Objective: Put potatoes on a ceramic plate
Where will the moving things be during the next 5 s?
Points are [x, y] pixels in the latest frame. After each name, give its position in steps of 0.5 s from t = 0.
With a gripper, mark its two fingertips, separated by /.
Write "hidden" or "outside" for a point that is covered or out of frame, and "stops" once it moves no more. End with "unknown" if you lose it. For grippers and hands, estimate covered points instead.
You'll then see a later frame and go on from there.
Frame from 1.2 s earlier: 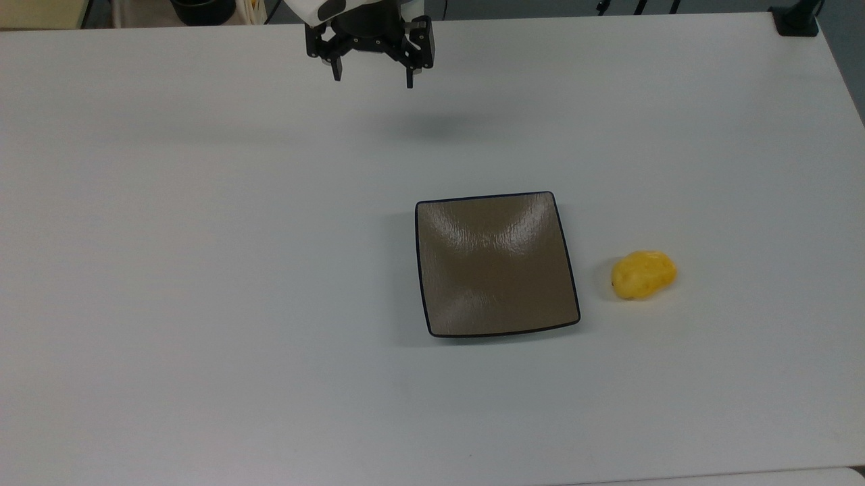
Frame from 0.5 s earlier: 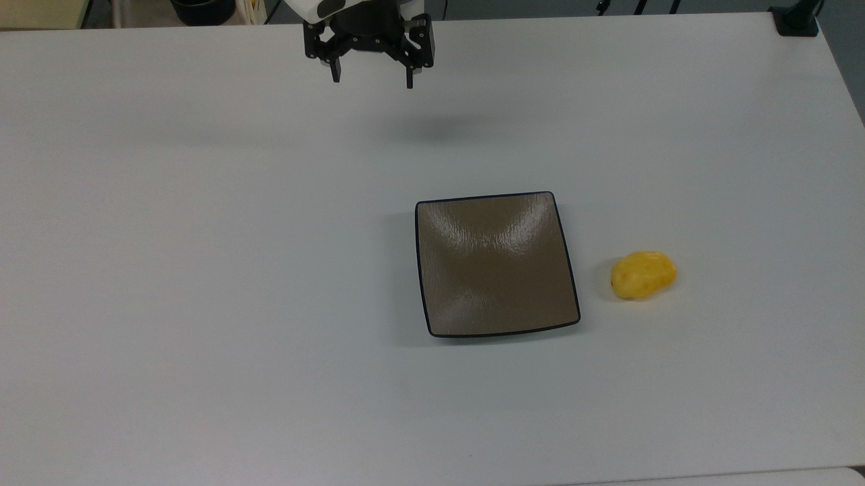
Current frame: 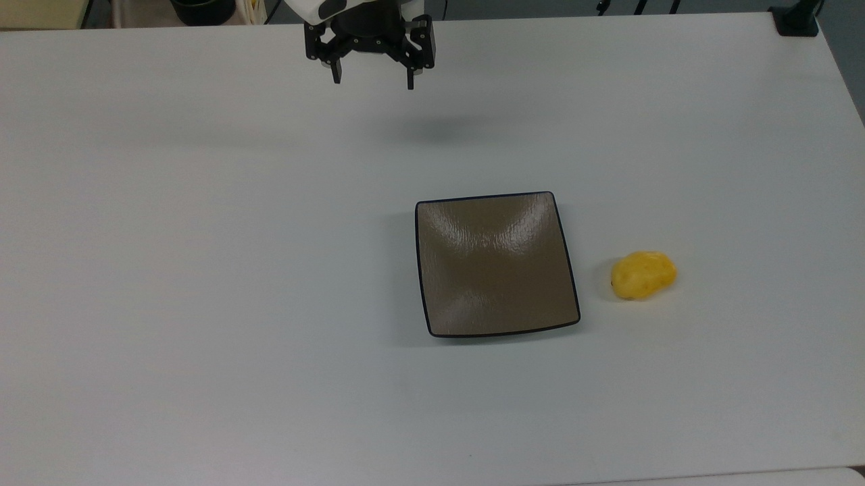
yellow potato: [643, 275] [643, 275] [643, 275] [643, 275] [643, 275] [643, 275] [643, 275] [641, 274] [640, 272] [636, 263] [590, 253]
gripper: [341, 78]/[408, 84] [342, 91]/[409, 98] [400, 122]/[464, 134] [491, 156]/[552, 175] [577, 206]/[632, 230] [614, 227]/[669, 254] [627, 244]/[679, 271] [618, 256]/[669, 283] [626, 265]/[661, 284] [635, 260]/[674, 277] [582, 244]/[622, 261]

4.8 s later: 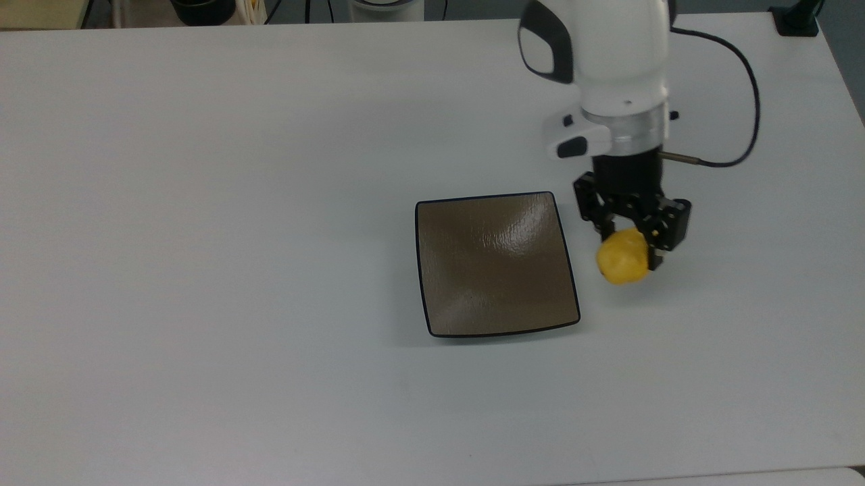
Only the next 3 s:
yellow potato: [626, 254] [540, 254] [515, 271] [493, 268] [482, 272] stops
gripper: [612, 250]/[653, 266] [529, 246]/[566, 266] [498, 230]/[550, 259] [452, 167]/[517, 178] [394, 94]/[460, 98] [353, 67]/[420, 73] [329, 75]/[396, 79]

